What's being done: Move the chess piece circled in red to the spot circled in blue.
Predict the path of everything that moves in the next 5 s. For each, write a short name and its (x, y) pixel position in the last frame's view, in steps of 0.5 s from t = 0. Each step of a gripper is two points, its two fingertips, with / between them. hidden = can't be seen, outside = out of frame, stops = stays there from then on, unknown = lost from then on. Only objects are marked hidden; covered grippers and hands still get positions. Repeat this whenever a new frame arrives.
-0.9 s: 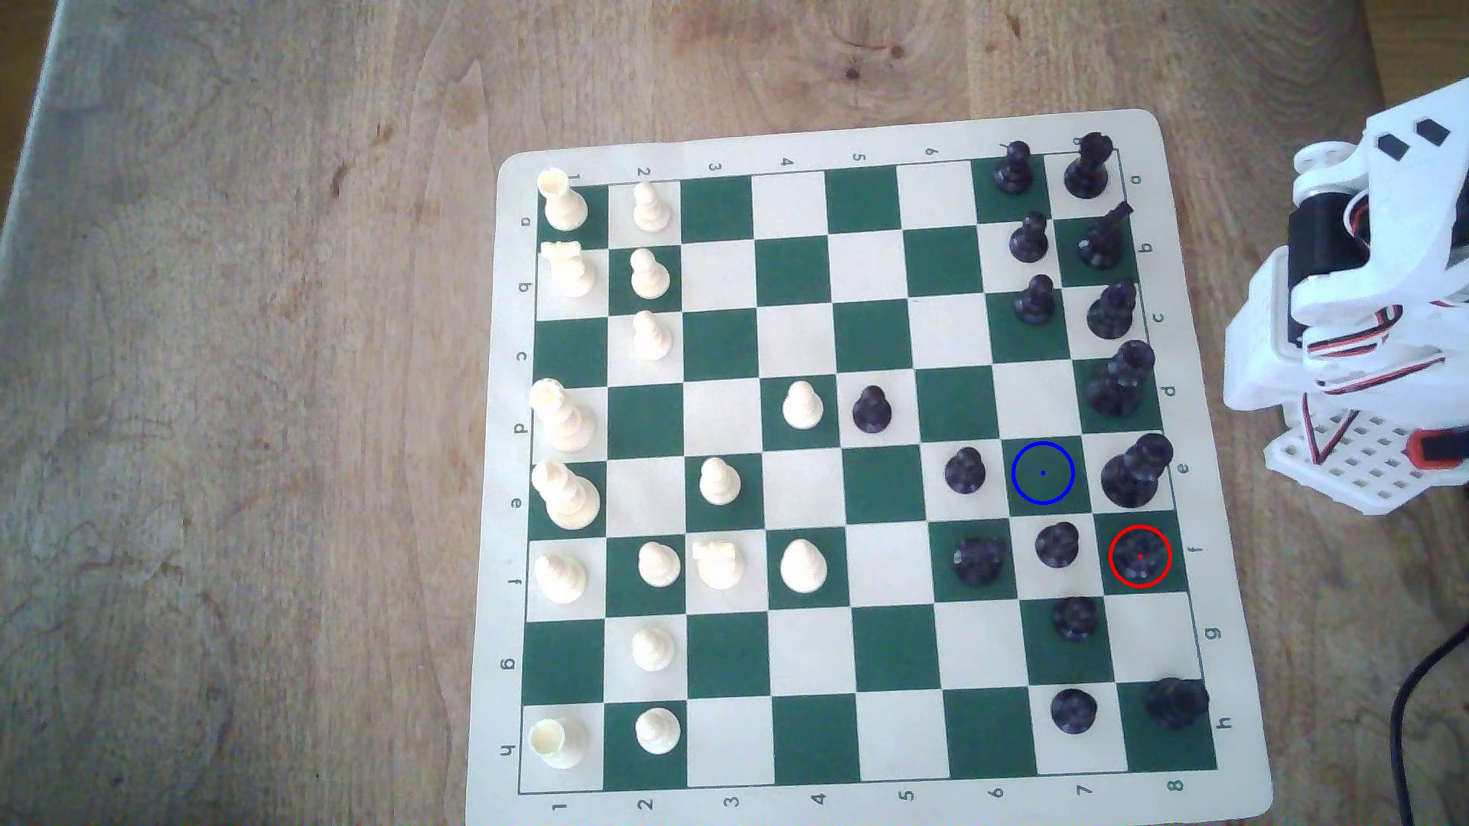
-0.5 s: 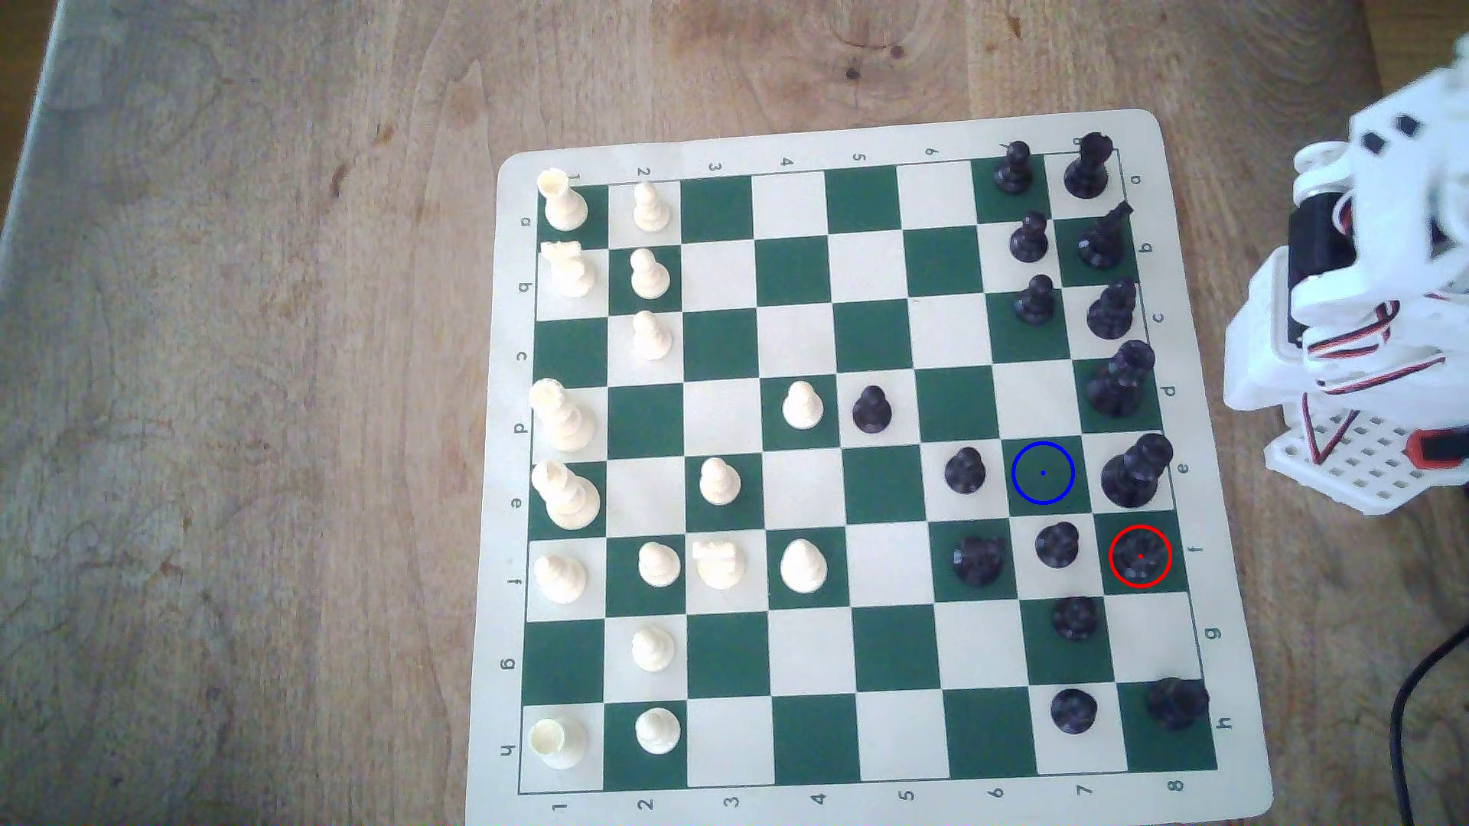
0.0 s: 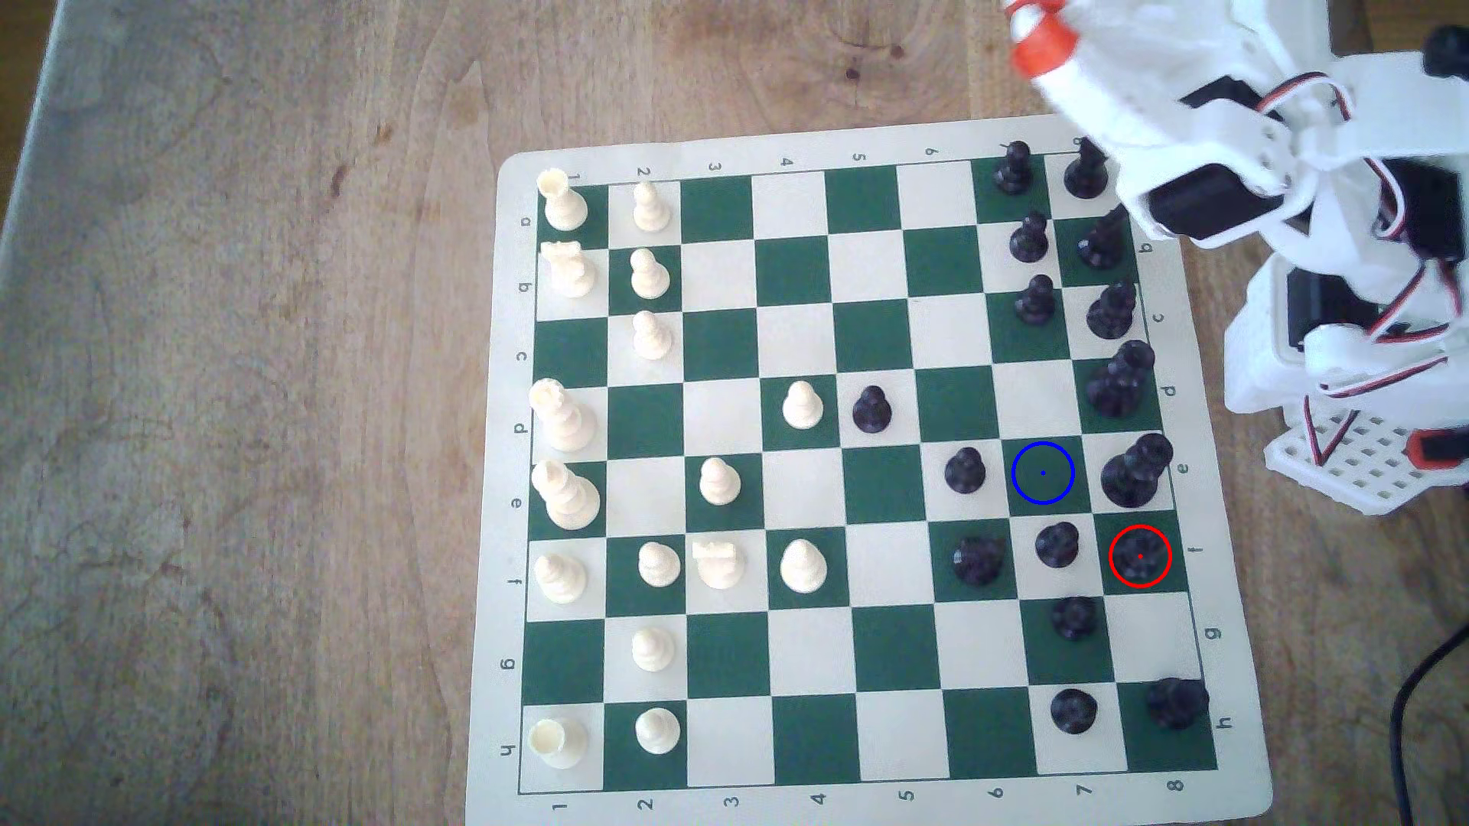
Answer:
black chess bishop: (1141, 555) (1141, 555) hidden hidden hidden hidden hidden hidden hidden (1049, 466) (1047, 471)
gripper: (996, 64)/(996, 64) (1045, 291)/(1045, 291) (1167, 553)/(1148, 536) (1169, 572)/(1141, 551) (1166, 571)/(1140, 551) (1156, 558)/(1130, 539) (1160, 558)/(1135, 538) (1163, 556)/(1149, 546) (1148, 547)/(1135, 534) (1088, 458)/(1078, 445) (1063, 467)/(1053, 453)

